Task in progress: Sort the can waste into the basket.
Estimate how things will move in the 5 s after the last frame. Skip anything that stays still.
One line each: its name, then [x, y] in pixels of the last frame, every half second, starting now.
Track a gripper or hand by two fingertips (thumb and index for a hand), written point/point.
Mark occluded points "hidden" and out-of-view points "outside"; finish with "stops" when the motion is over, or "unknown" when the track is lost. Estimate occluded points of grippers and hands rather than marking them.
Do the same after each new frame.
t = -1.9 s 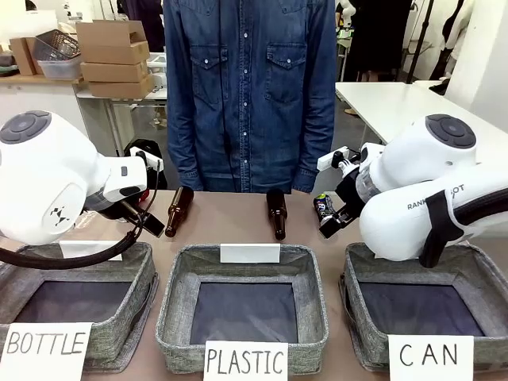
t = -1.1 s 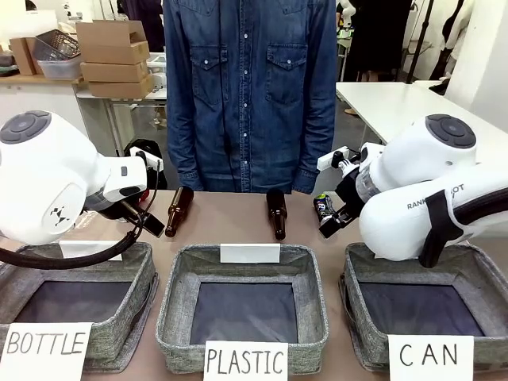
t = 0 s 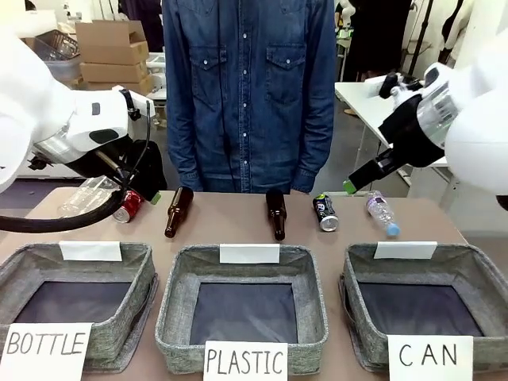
brown glass bottle: [277, 212] [269, 194] [261, 177] [254, 159] [246, 142] [243, 110] [244, 94] [217, 124] [146, 220] [88, 297] [82, 297]
hand on the left: outside outside outside outside outside outside outside [228, 112]/[219, 138] [163, 212]/[141, 237] [117, 269]/[88, 291] [144, 176]/[129, 189]
hand on the right: [291, 196]/[298, 206] [282, 179]/[283, 192] [272, 162]/[268, 178] [262, 144]/[254, 164] [253, 127]/[239, 150] [253, 96]/[230, 116] [257, 84]/[234, 114] [265, 98]/[248, 128] [282, 150]/[278, 165] [294, 192]/[301, 195] [290, 193]/[297, 200]
robot's left gripper: [153, 198]/[123, 178] [77, 154]/[63, 161] [77, 154]/[63, 161] [77, 154]/[63, 161] [62, 146]/[52, 157] [40, 152]/[47, 182] [36, 151]/[47, 185] outside outside outside outside
robot's right gripper: [378, 171]/[349, 185] [442, 163]/[437, 138] outside outside outside outside outside outside [493, 175]/[491, 135] [368, 195]/[335, 186] [374, 192]/[343, 182]

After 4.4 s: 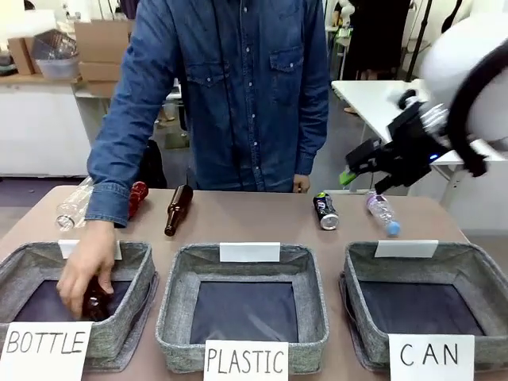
black drink can: [325, 213] [325, 213] [325, 213] [325, 213] [325, 213] [329, 213] [331, 212] [339, 206] [427, 240] [475, 265] [447, 279]
large clear plastic bottle: [87, 201] [87, 201] [87, 201] [87, 201] [87, 201] [87, 201] [84, 202] [171, 153] [206, 101] [212, 138] [223, 199]
hand on the left: [110, 292]/[78, 316] [144, 176]/[129, 189] outside outside [202, 194]/[194, 205] [133, 174]/[112, 171] [106, 198]/[66, 196] [152, 138]/[189, 169] [183, 106]/[233, 111] [193, 118]/[225, 167] [205, 128]/[224, 162]
hand on the right: [295, 191]/[302, 194] [291, 193]/[298, 200] [287, 193]/[294, 200] [283, 193]/[290, 199] [288, 194]/[295, 202] stops
robot's right gripper: [380, 190]/[348, 178] [378, 189]/[347, 177] [362, 195]/[332, 193] [346, 200]/[318, 199] [337, 212]/[313, 212] [330, 213]/[325, 214] [335, 213]/[323, 213] [342, 209]/[328, 209] [411, 231]/[393, 229] [461, 264]/[440, 262] [472, 264]/[437, 259]

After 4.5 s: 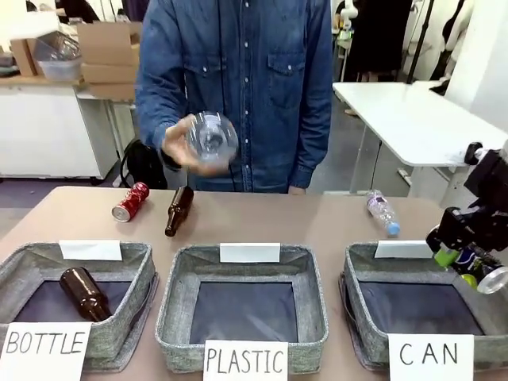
black drink can: [475, 265] [447, 279] [418, 292] [395, 303] stops
large clear plastic bottle: [212, 138] [223, 199] [233, 260] [242, 309] stops
small water bottle with blue cap: [382, 213] [382, 213] [382, 213] [382, 213] [382, 213] [382, 213] [381, 213] [380, 213] [294, 169] [251, 109] [266, 170]
hand on the left: [193, 118]/[225, 167] [205, 128]/[224, 162] [217, 138]/[223, 158] [212, 168]/[205, 175] outside outside outside [200, 193]/[194, 203] stops
hand on the right: [289, 194]/[296, 202] [289, 194]/[296, 202] [289, 193]/[297, 201] [287, 193]/[293, 200] [278, 192]/[285, 197] [277, 192]/[284, 196] [312, 199]/[327, 202] [356, 209]/[380, 210] [290, 154]/[304, 180] [263, 105]/[240, 117] [266, 156]/[276, 175]
robot's left gripper: outside outside outside outside outside outside outside outside [29, 127]/[20, 149] [48, 166]/[14, 165] [50, 164]/[17, 163]
robot's right gripper: [461, 264]/[440, 262] [472, 264]/[437, 259] [477, 257]/[433, 251] [449, 206]/[423, 185] [436, 151]/[459, 110] [432, 158]/[452, 119] stops

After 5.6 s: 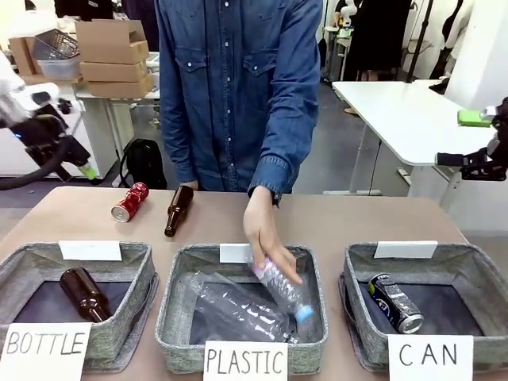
brown glass bottle: [179, 210] [179, 210] [179, 210] [179, 210] [179, 210] [180, 211] [208, 161] [224, 103] [198, 122] [60, 279] [48, 297]
dented red can: [130, 202] [130, 202] [132, 203] [133, 203] [132, 203] [130, 200] [69, 181] hidden hidden hidden hidden
small water bottle with blue cap: [279, 285] [275, 301] stops
hand on the left: [197, 190]/[190, 201] [197, 191]/[190, 202] outside outside [202, 189]/[189, 192] [196, 202]/[179, 206] [199, 156]/[214, 157] [205, 101]/[240, 97] [197, 106]/[214, 134] [77, 256]/[62, 275] [52, 286]/[53, 304]
hand on the right: [260, 266]/[301, 283] [260, 181]/[264, 198] [280, 190]/[285, 195] [282, 192]/[288, 196] [285, 194]/[292, 200] [292, 195]/[298, 203] [295, 196]/[301, 205] [294, 197]/[300, 206] [294, 197]/[300, 206] [293, 194]/[299, 200] [291, 191]/[298, 194]
robot's left gripper: [89, 177]/[67, 178] [123, 186]/[100, 185] [136, 205]/[113, 202] [137, 209]/[122, 207] [138, 205]/[128, 203] [138, 204]/[127, 202] [90, 181]/[77, 179] outside outside outside outside

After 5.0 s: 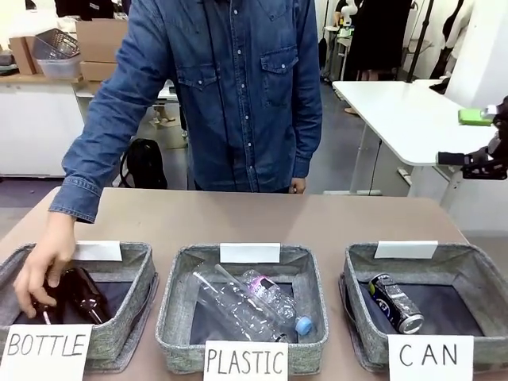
black drink can: [395, 303] [395, 303] [395, 303] [395, 303] [395, 303] [395, 303] [395, 303] [395, 303] [391, 302] [385, 300] [383, 299]
dented red can: hidden hidden hidden hidden [196, 247] [259, 233] [354, 218] [416, 234] [444, 262] [451, 300] [460, 310]
hand on the left: [52, 286]/[53, 304] [143, 227]/[137, 238] [198, 192]/[188, 199] [199, 192]/[190, 201] [200, 193]/[193, 203] stops
robot's left gripper: outside outside outside/[0, 191] [183, 259]/[188, 246] [179, 261]/[184, 249] [296, 275]/[301, 252] [348, 223]/[354, 205] [433, 249]/[439, 232] [430, 253]/[438, 229] [424, 257]/[436, 221] [343, 233]/[346, 204]
robot's right gripper: [436, 158]/[455, 119] [436, 158]/[455, 118] [436, 157]/[455, 118] [436, 157]/[455, 118] [436, 158]/[455, 118] [439, 158]/[458, 119] outside outside outside outside outside

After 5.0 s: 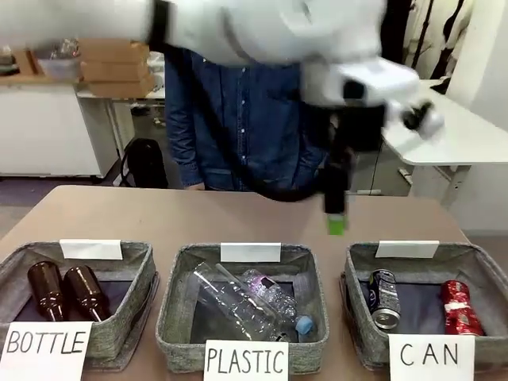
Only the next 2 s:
robot's left gripper: [343, 233]/[346, 204] [168, 188]/[171, 177] [65, 165]/[80, 178] [18, 117]/[43, 136] [32, 125]/[53, 143]
robot's right gripper: outside [418, 166]/[440, 129] [339, 182]/[347, 149] [341, 174]/[340, 138] [336, 176]/[336, 142]

